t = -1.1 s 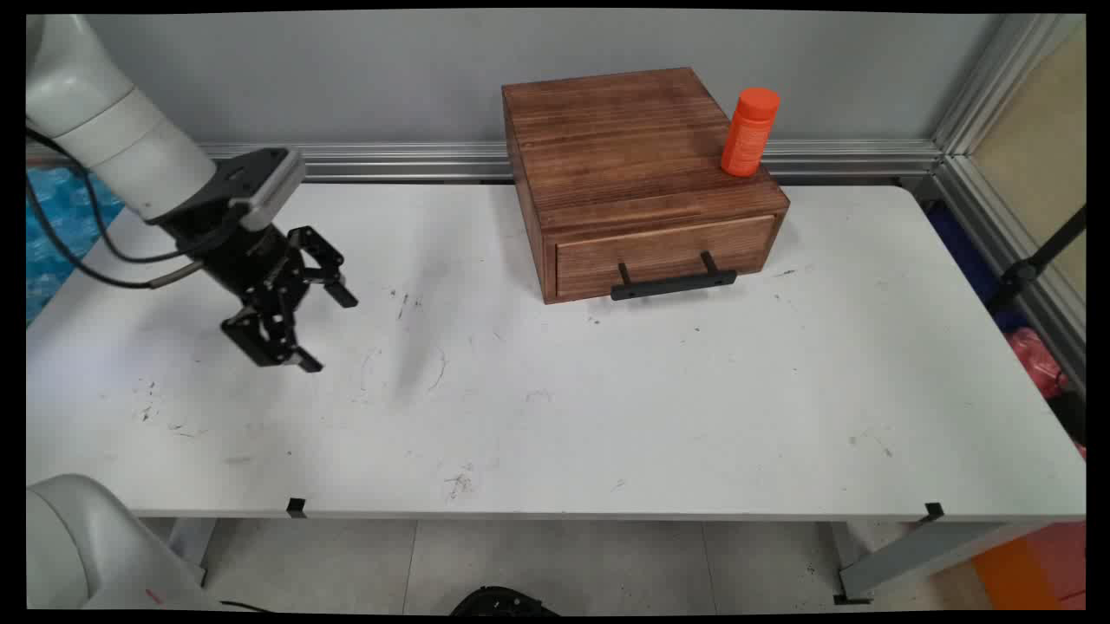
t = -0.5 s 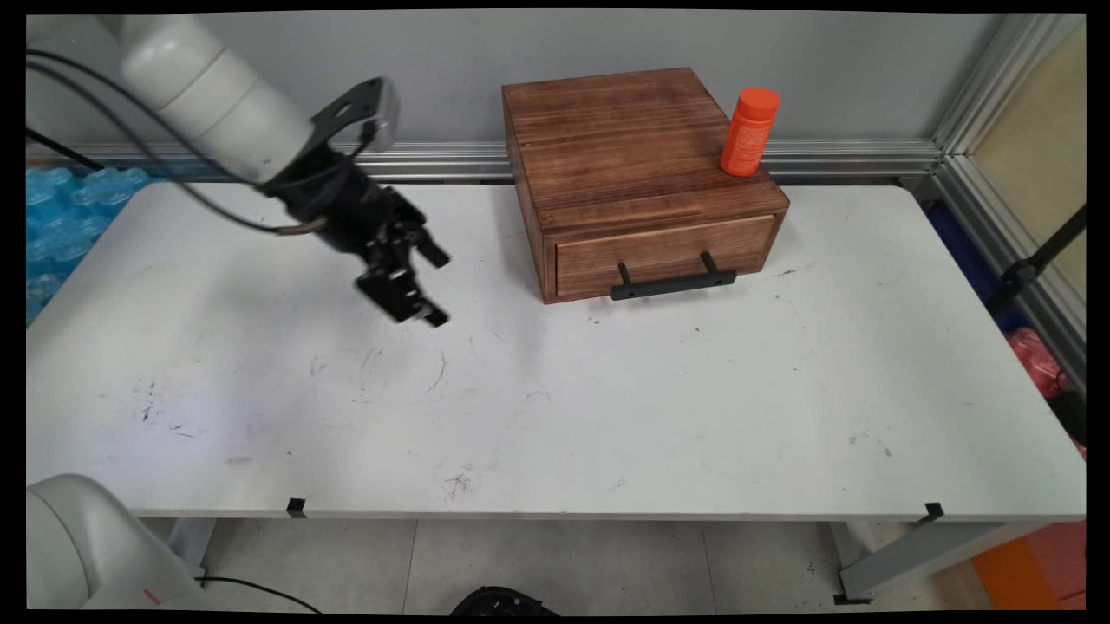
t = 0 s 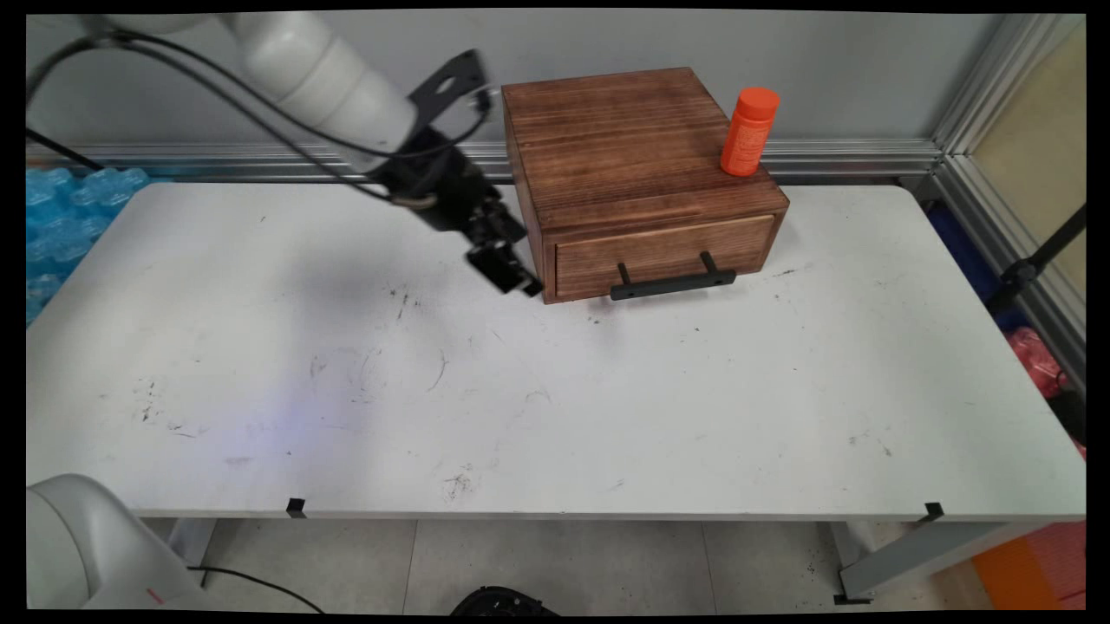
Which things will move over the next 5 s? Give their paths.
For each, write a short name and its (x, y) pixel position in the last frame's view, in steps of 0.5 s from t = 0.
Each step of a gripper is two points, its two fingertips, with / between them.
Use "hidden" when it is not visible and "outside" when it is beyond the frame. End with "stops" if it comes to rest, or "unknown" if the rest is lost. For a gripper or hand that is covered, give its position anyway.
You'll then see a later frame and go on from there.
wooden drawer with black handle: (640, 196) (640, 196) (640, 196) (640, 196) (641, 197) (644, 205) (648, 212) (653, 225) (661, 241) (670, 261) (680, 283)
snack packet: hidden hidden hidden hidden hidden hidden hidden (699, 237) (708, 250) (722, 273) (736, 299)
black robot gripper: (536, 289)/(522, 236) (616, 283)/(589, 231) (665, 291)/(636, 242) (695, 314)/(666, 262) (702, 332)/(674, 279) (708, 351)/(680, 292) (715, 370)/(686, 305) (722, 398)/(693, 327) (726, 430)/(701, 352) (741, 465)/(715, 382) (761, 503)/(733, 416)

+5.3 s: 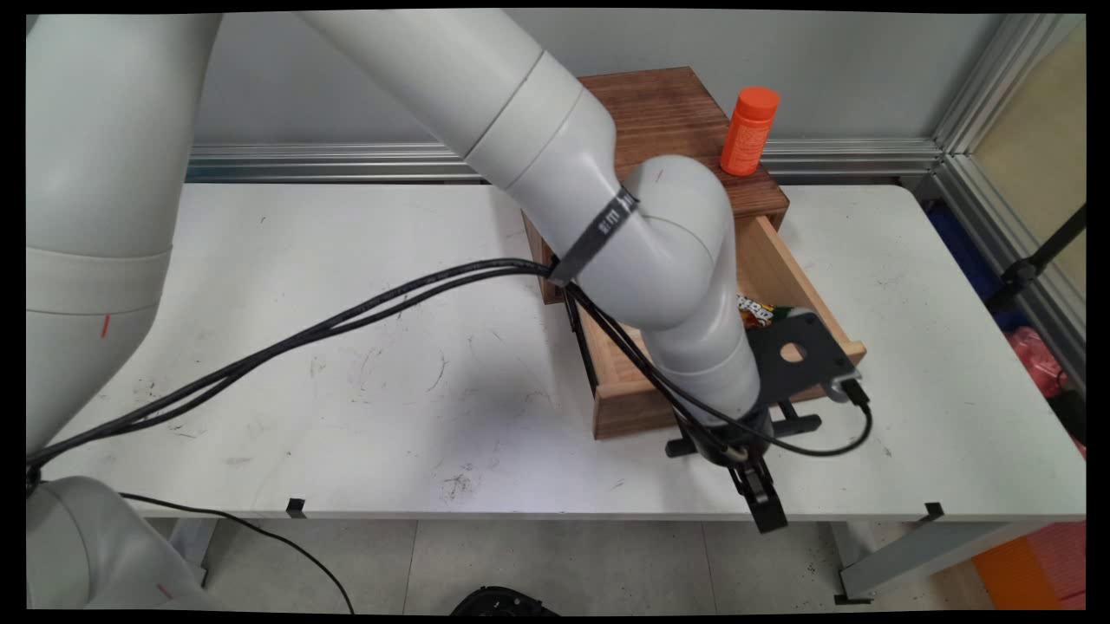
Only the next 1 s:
wooden drawer with black handle: (685, 295) (693, 312) (701, 327)
snack packet: (744, 312) (757, 333) (769, 349)
black robot gripper: (772, 523)/(742, 433) (785, 553)/(753, 459) (799, 582)/(764, 482)

